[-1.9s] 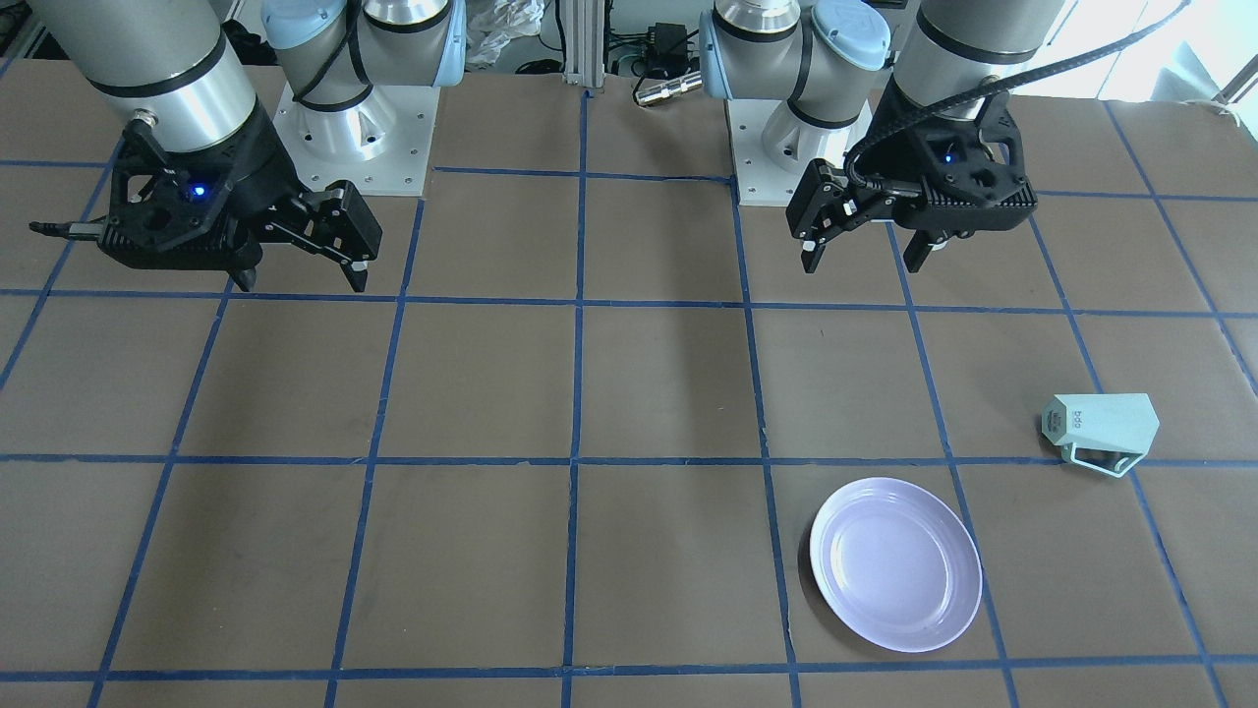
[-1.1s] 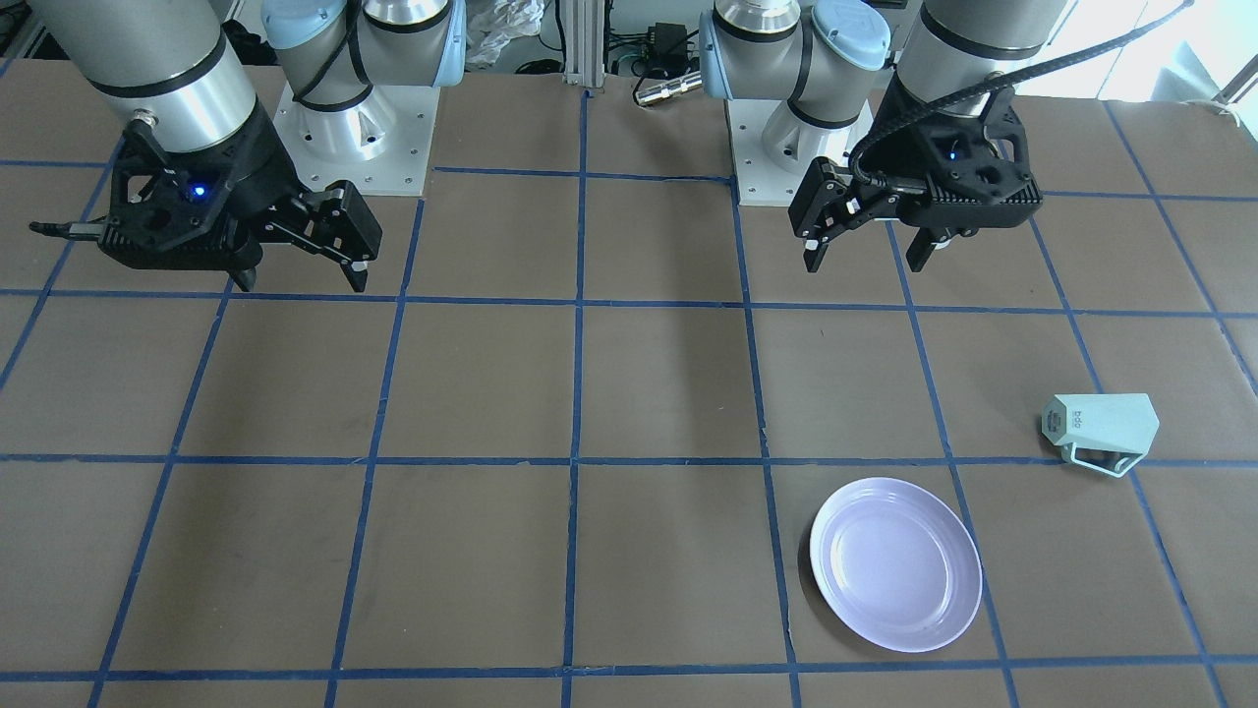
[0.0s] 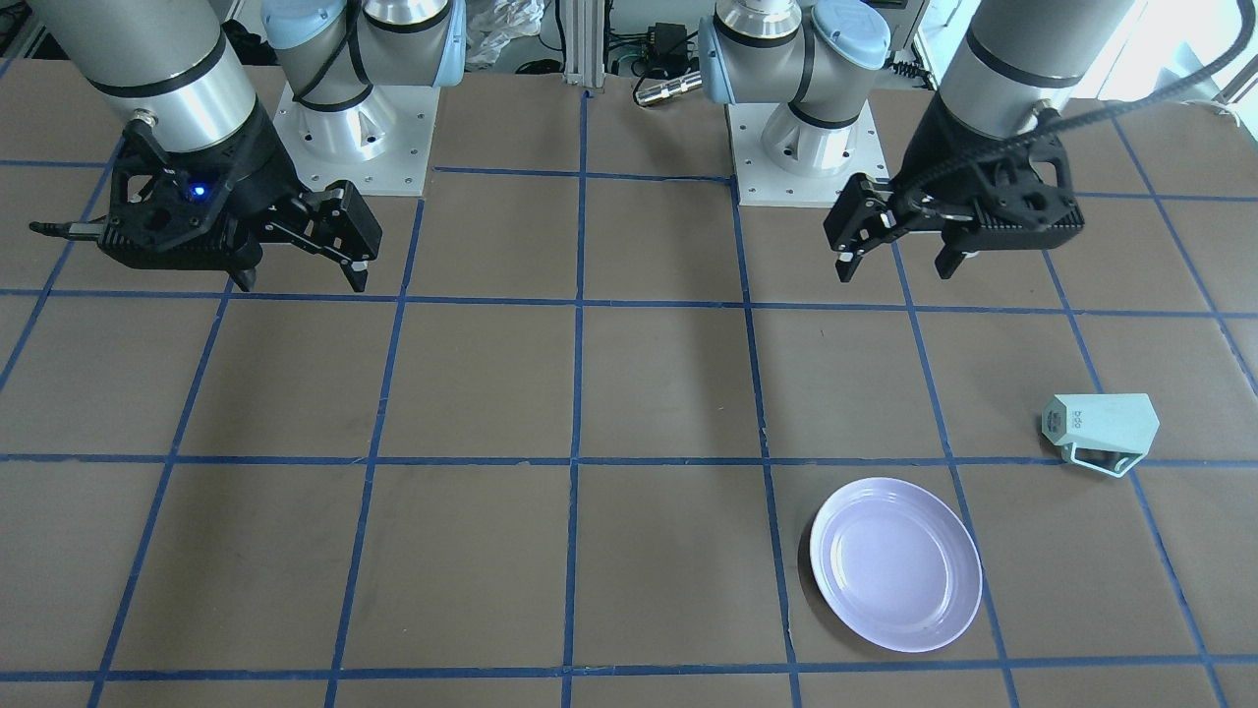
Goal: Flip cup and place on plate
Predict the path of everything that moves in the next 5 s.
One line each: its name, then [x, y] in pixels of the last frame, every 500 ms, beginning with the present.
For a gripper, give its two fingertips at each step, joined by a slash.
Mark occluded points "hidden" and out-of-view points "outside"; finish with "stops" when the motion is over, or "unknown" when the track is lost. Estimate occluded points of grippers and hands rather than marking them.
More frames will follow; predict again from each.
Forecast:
robot's left gripper: [935, 275]/[844, 277] [1049, 307]/[967, 306] [1119, 334]/[1042, 322] [1183, 362]/[1108, 344] [1227, 391]/[1158, 369] [1220, 414]/[1167, 390] [1183, 417]/[1146, 394] [1171, 419]/[1145, 395] [1139, 422]/[1125, 394] [1116, 419]/[1110, 391] [1107, 408]/[1105, 391]

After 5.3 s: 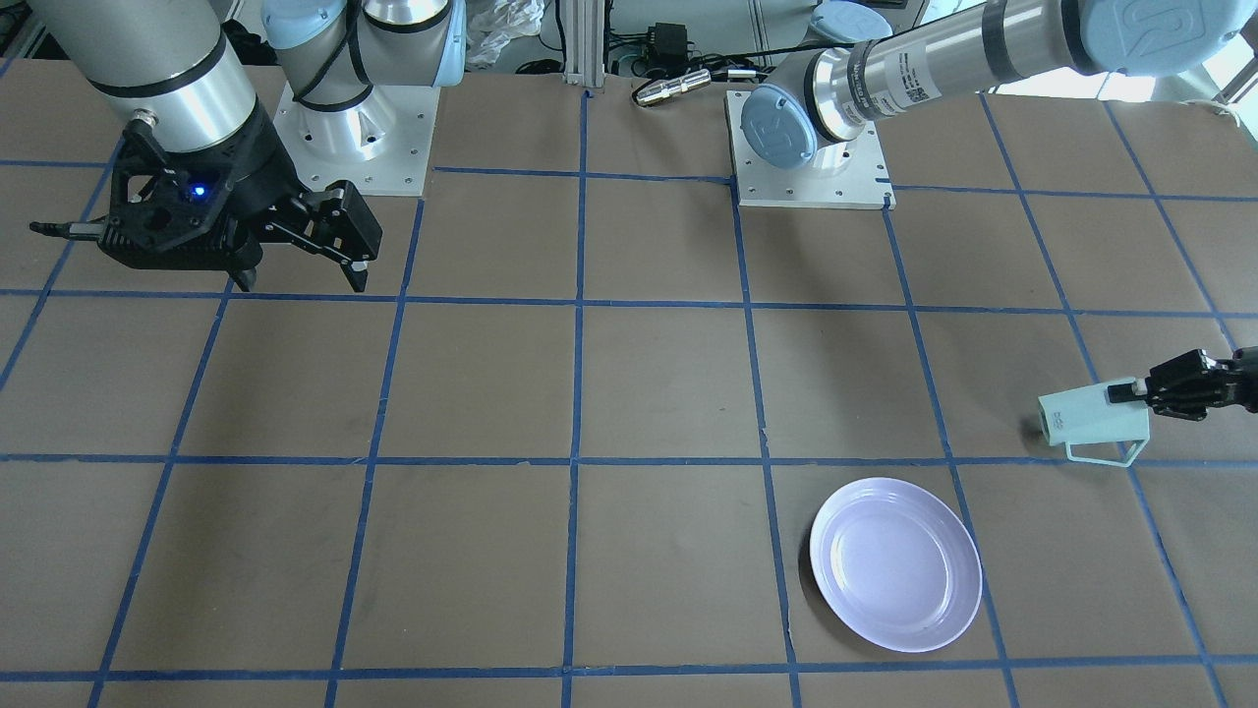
mint green faceted cup: [1095, 419] [1105, 408] [1114, 398] [1082, 396] [1038, 397] [995, 397] [968, 448] [941, 498] [918, 537] [908, 539] [906, 539]
robot's left gripper: [1108, 399]/[1107, 394] [1118, 392]/[1118, 391] [1130, 375]/[1130, 374] [1100, 344]/[1099, 342] [1024, 329]/[1022, 328] [972, 369]/[969, 368] [929, 426]/[925, 425] [905, 477]/[901, 476] [893, 506]/[890, 504] [880, 514]/[875, 512] [899, 525]/[850, 500]

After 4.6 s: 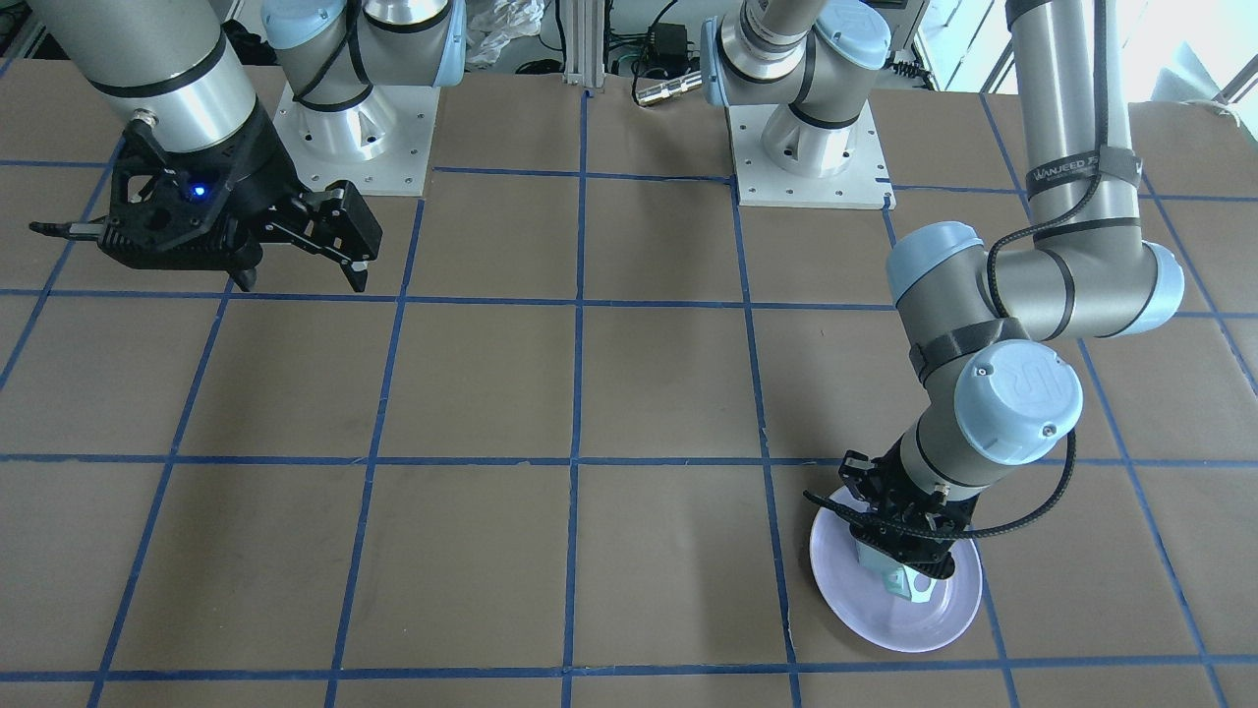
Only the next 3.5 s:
robot's left gripper: [882, 517]/[871, 511] [906, 526]/[845, 495] [917, 499]/[837, 461] [899, 418]/[810, 391] [885, 317]/[791, 304] [887, 246]/[794, 238] [886, 221]/[794, 215] [890, 225]/[798, 220]

